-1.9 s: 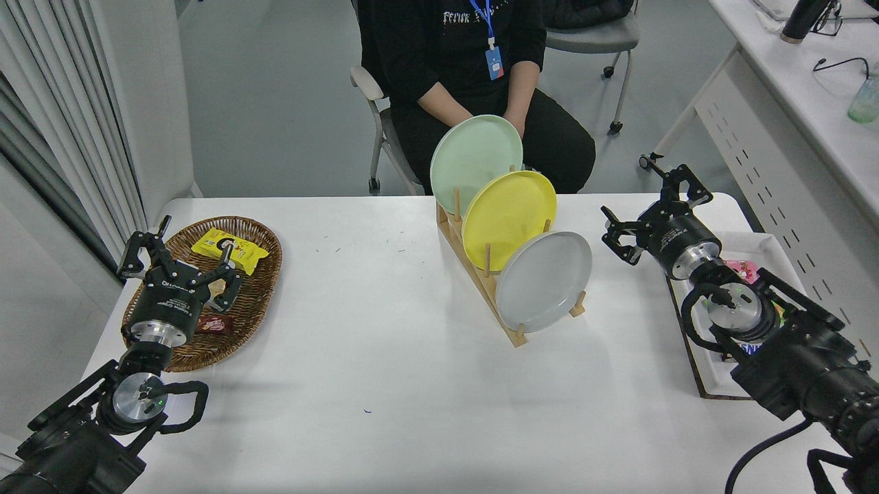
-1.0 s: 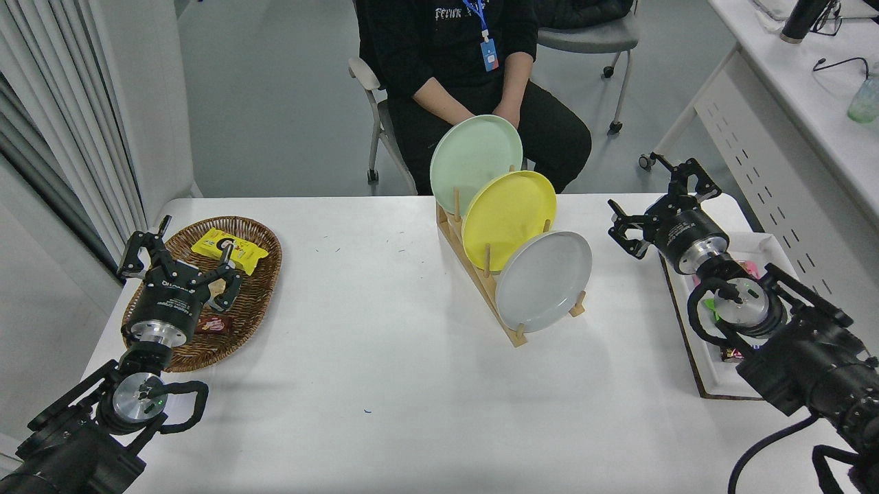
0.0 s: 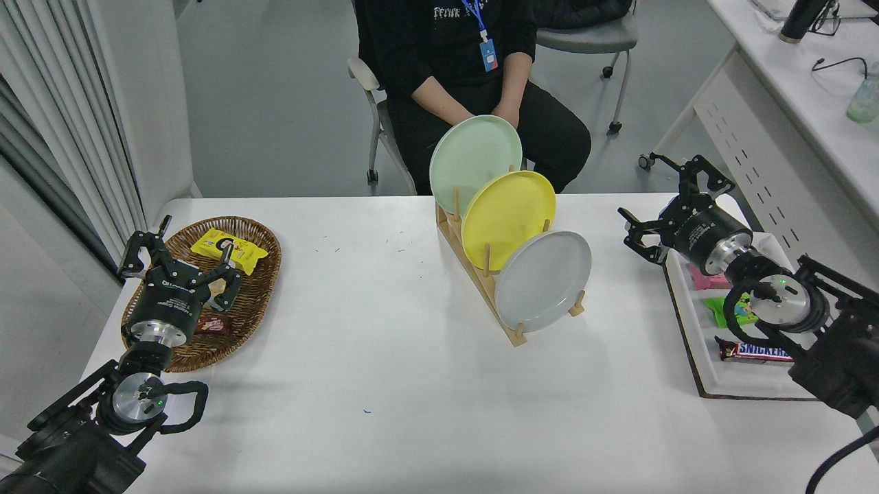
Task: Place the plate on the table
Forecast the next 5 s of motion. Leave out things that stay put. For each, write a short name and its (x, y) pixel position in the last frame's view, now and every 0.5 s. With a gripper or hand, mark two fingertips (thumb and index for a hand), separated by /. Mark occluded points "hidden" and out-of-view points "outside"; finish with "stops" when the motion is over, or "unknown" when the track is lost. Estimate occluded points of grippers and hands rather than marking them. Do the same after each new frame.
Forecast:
robot's right gripper: (672, 156)/(630, 202) (645, 194)/(611, 243) (627, 210)/(596, 257) (592, 215)/(564, 260) (573, 212)/(549, 252) (560, 209)/(540, 247) (567, 211)/(549, 249) (571, 211)/(557, 242) (573, 215)/(560, 242) stops

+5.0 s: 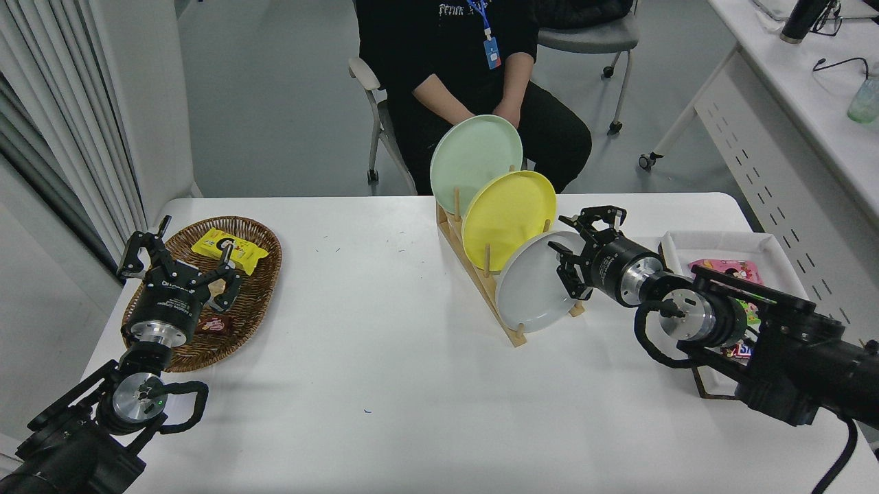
grey plate: (543, 281) (543, 281) (542, 281) (534, 282) (520, 273) (517, 259) (517, 246) (505, 218) (473, 170) (443, 147) (419, 160)
yellow plate: (510, 221) (510, 221) (510, 221) (506, 221) (497, 216) stops
left hand: (489, 119)/(493, 134) (489, 119)/(493, 134) (489, 119)/(493, 134) (489, 119)/(493, 134) (489, 119)/(493, 134) (489, 119)/(493, 134) (497, 108)/(501, 123) (505, 97)/(510, 113) outside outside outside
right hand: (493, 121)/(500, 137) (493, 121)/(500, 137) (493, 121)/(500, 137) (493, 121)/(500, 137) (493, 121)/(500, 137) (493, 121)/(500, 137) (505, 106)/(511, 126) (516, 92)/(522, 115) outside outside outside
robot's right gripper: (568, 218)/(559, 238) (561, 220)/(554, 236) (557, 222)/(552, 233) (553, 224)/(550, 230) (550, 224)/(550, 224) (556, 212)/(556, 212) (563, 204)/(563, 204) (552, 166)/(552, 166) (525, 109)/(525, 109) (505, 100)/(505, 100) (486, 108)/(486, 108)

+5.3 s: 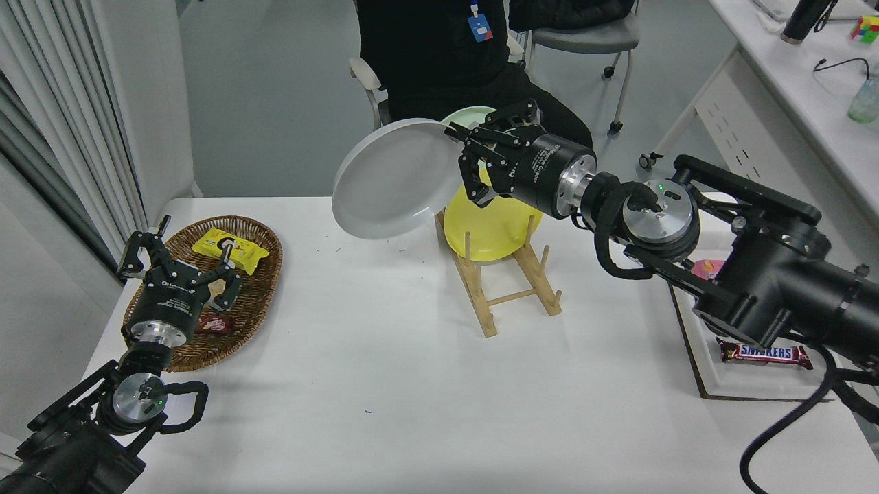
grey plate: (400, 178) (351, 261) (335, 294) (345, 318) (367, 349) (398, 383) (424, 395) (429, 402) (426, 403) (429, 404) (432, 407)
robot's right gripper: (445, 141)/(445, 141) (417, 235)/(417, 235) (392, 251)/(392, 251) (403, 278)/(403, 278) (420, 316)/(420, 316) (449, 349)/(449, 349) (475, 365)/(475, 365) (482, 376)/(482, 376) (479, 381)/(479, 381) (501, 354)/(466, 378) (489, 340)/(455, 368)

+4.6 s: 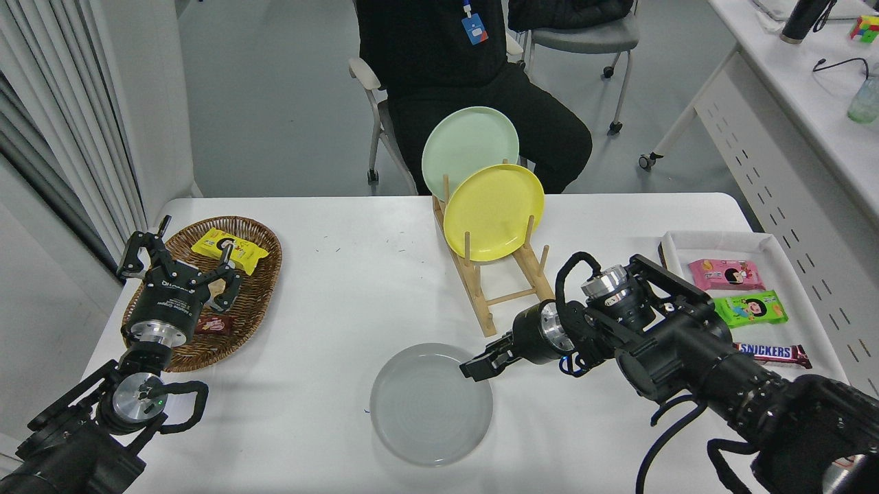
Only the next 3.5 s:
robot's right gripper: (501, 353)/(466, 377) (487, 338)/(453, 365) (468, 312)/(436, 345) (420, 235)/(398, 288) (428, 210)/(412, 272) (514, 164)/(490, 221) (592, 159)/(560, 209) (610, 186)/(577, 232)

